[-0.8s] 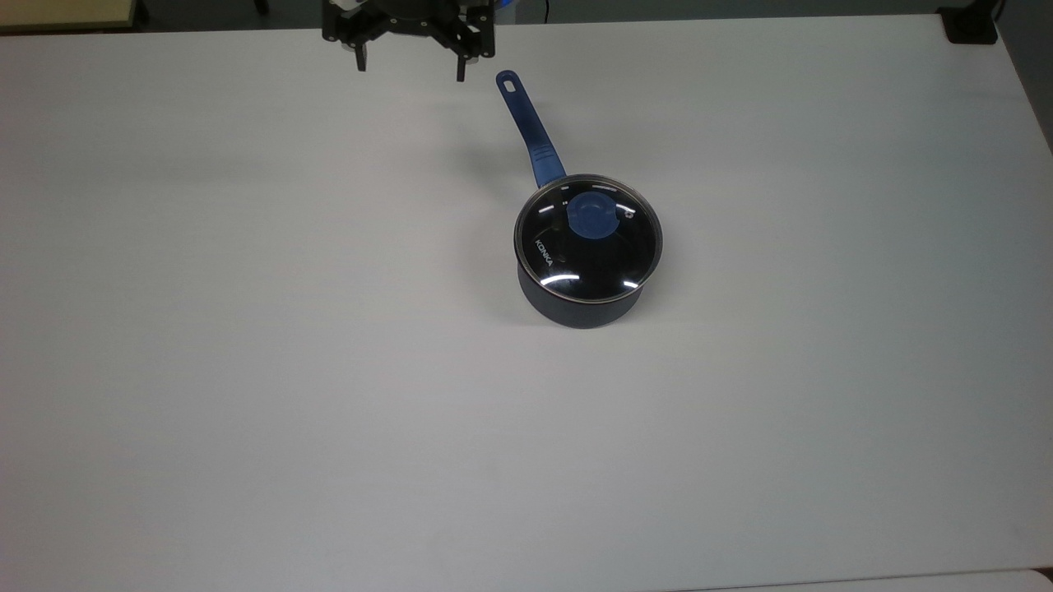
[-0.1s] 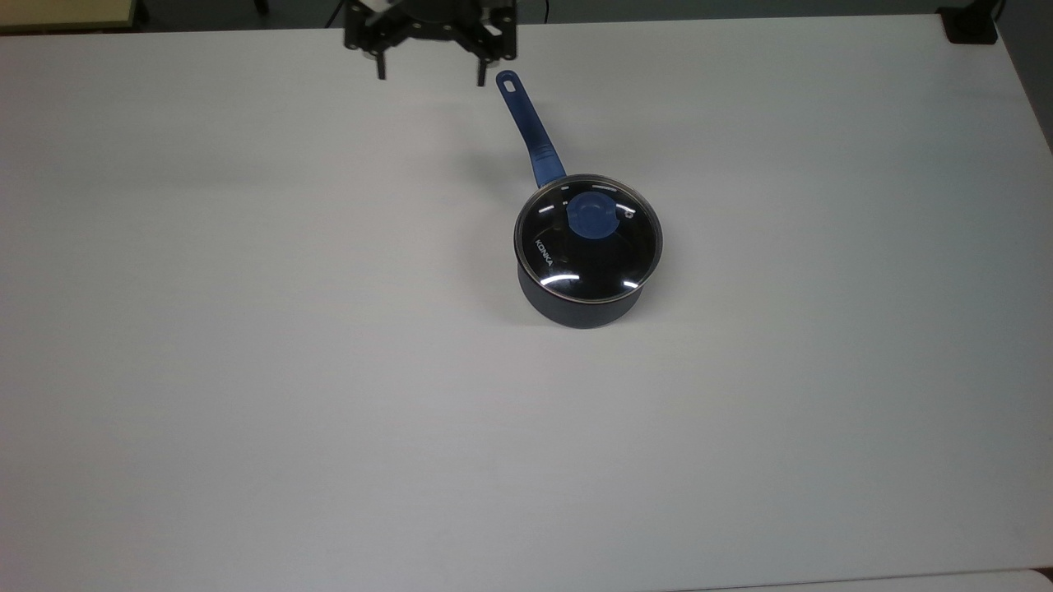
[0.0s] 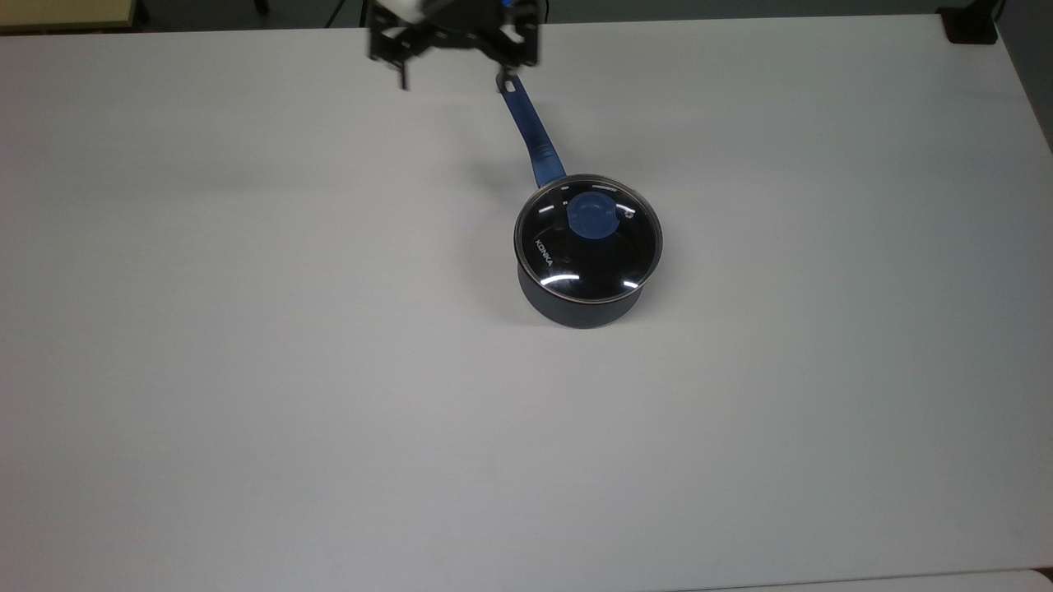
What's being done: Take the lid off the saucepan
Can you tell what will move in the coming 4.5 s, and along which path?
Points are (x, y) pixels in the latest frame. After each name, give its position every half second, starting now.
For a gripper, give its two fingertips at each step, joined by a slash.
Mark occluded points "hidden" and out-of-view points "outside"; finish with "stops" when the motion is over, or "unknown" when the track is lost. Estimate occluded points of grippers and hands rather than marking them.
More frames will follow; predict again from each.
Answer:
glass lid with blue knob: (589, 237) (589, 237) (589, 237) (589, 237) (588, 237) (581, 238) (513, 230) (421, 238) (347, 265) (338, 271)
gripper: (405, 80)/(494, 84) (526, 164)/(607, 153) (557, 211)/(633, 197) (561, 217)/(626, 206) (561, 223)/(622, 213) (566, 224)/(614, 216) (498, 208)/(548, 204) (384, 214)/(433, 212) (323, 250)/(369, 251) (305, 248)/(379, 254)

